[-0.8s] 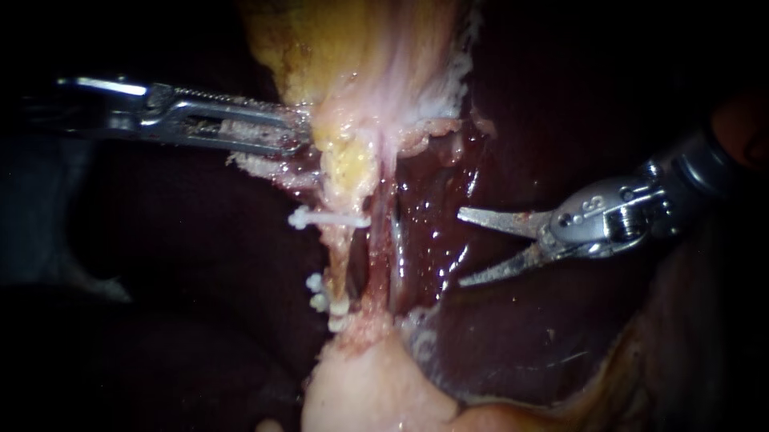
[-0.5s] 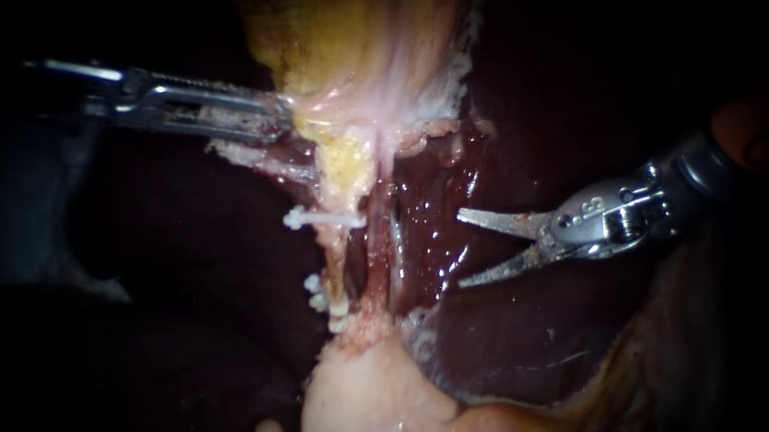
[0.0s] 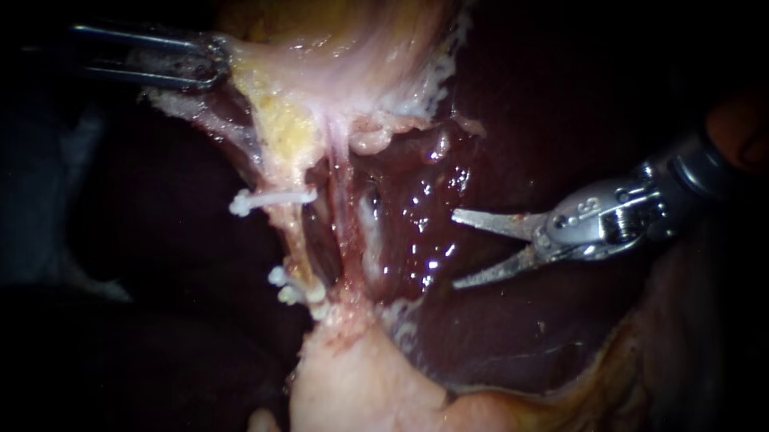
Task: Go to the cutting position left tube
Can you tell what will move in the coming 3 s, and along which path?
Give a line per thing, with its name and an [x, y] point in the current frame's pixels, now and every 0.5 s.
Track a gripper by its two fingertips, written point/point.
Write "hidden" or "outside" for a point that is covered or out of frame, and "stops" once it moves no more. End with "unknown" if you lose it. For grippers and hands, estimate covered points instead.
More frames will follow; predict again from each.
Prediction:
duct with white clips: [290, 217] [295, 221] [299, 225] [299, 225] [296, 227] [290, 230] [284, 233]
left gripper: [229, 46]/[222, 80] [234, 52]/[227, 87] [238, 57]/[231, 93] [240, 57]/[232, 93] stops
right gripper: [453, 215]/[454, 284] [380, 228]/[373, 298] [318, 239]/[306, 307] [305, 240]/[292, 302] [279, 241]/[267, 303] [243, 243]/[234, 308] [208, 246]/[202, 312]

